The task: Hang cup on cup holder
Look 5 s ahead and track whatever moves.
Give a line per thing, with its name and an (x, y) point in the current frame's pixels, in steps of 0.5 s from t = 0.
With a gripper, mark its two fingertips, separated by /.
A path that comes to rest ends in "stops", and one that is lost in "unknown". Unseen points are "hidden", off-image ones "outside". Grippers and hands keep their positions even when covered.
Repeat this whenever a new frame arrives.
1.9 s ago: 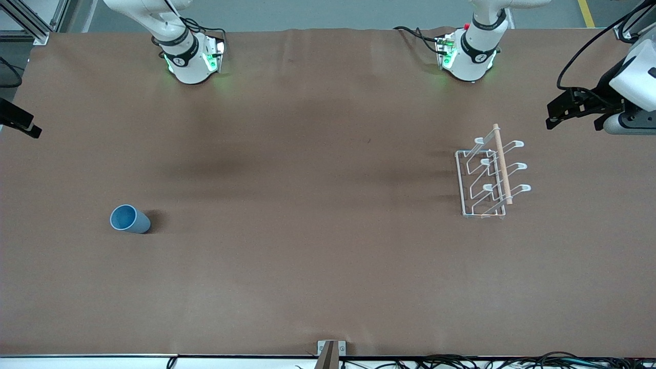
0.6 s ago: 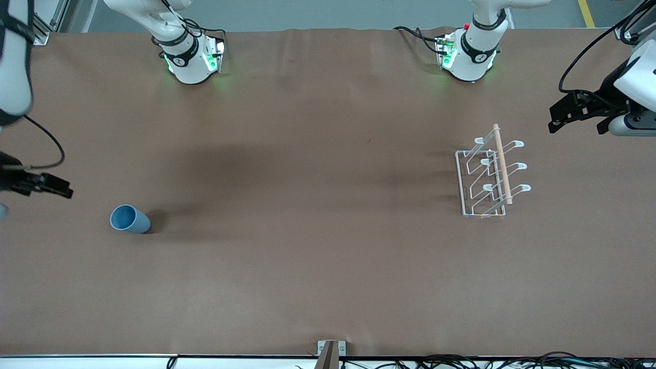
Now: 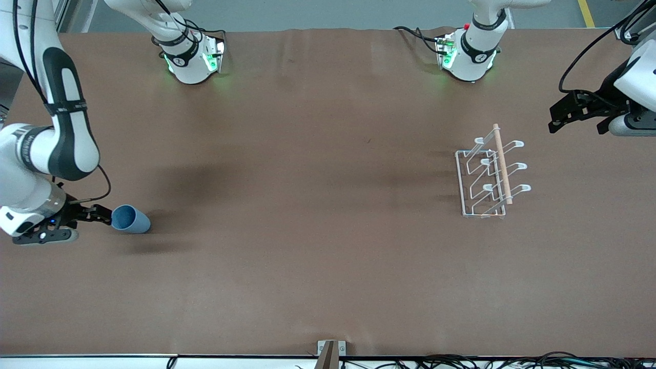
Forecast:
blue cup: (130, 219) (130, 219) (131, 219) (149, 207) (167, 195) (201, 176) (254, 148) (307, 120) (325, 112) stops
robot's left gripper: (553, 130)/(598, 130) (553, 130)/(598, 130) (553, 130)/(598, 130) (552, 130)/(597, 131) (551, 130)/(596, 131) (527, 139)/(571, 146) (440, 114)/(476, 137) (382, 72)/(405, 105) (347, 70)/(365, 104) (329, 87)/(347, 119) (324, 103)/(338, 128)
robot's right gripper: (75, 225)/(107, 222) (92, 225)/(122, 221) (115, 226)/(125, 225) (113, 225)/(114, 225) (125, 210)/(127, 210) (223, 175)/(224, 174) (300, 134)/(301, 133) (319, 119)/(320, 118) (320, 120)/(321, 119) stops

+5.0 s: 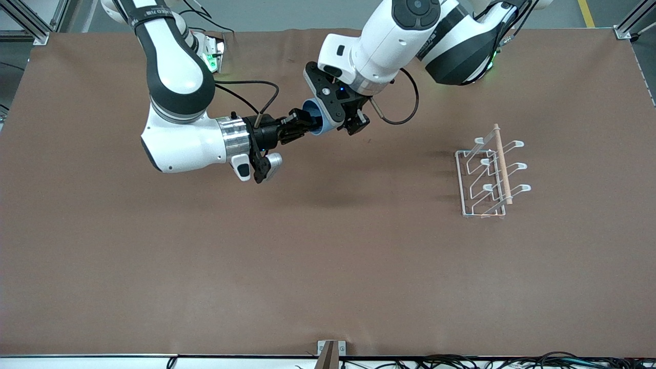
blue cup: (327, 114) (328, 115) (341, 116) (387, 128) (434, 142) (482, 156) (492, 167) (495, 176) (496, 183) (489, 187) (482, 189)
robot's left gripper: (324, 103)/(338, 128) (324, 103)/(338, 128) (337, 102)/(350, 126) (403, 113)/(415, 135) (466, 122)/(476, 144) (494, 147)/(501, 170) (507, 156)/(510, 181) (511, 163)/(513, 188) (509, 171)/(511, 196) (506, 169)/(511, 200) (513, 155)/(527, 187)
robot's right gripper: (325, 121)/(326, 119) (325, 121)/(327, 118) (316, 128)/(328, 113) (269, 154)/(285, 138) (165, 182)/(189, 173) (79, 198)/(111, 194) (38, 176)/(73, 179) outside/(37, 150) (1, 140)/(42, 145) (10, 136)/(52, 140) (10, 135)/(52, 139)

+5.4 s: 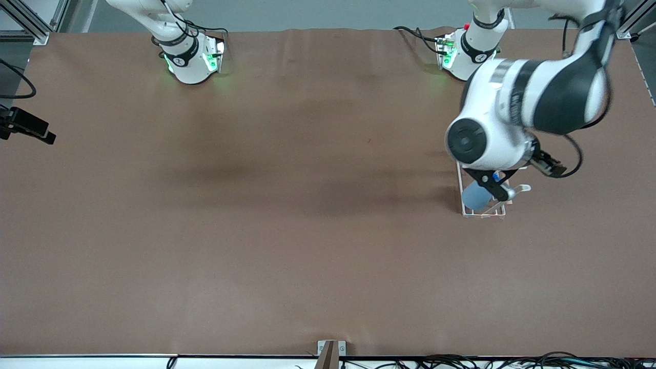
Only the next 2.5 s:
robot's left gripper: (523, 141)/(556, 163) (538, 131)/(584, 143) (539, 117)/(586, 120) (560, 112)/(608, 114) (568, 114)/(616, 115) (561, 116)/(608, 117)

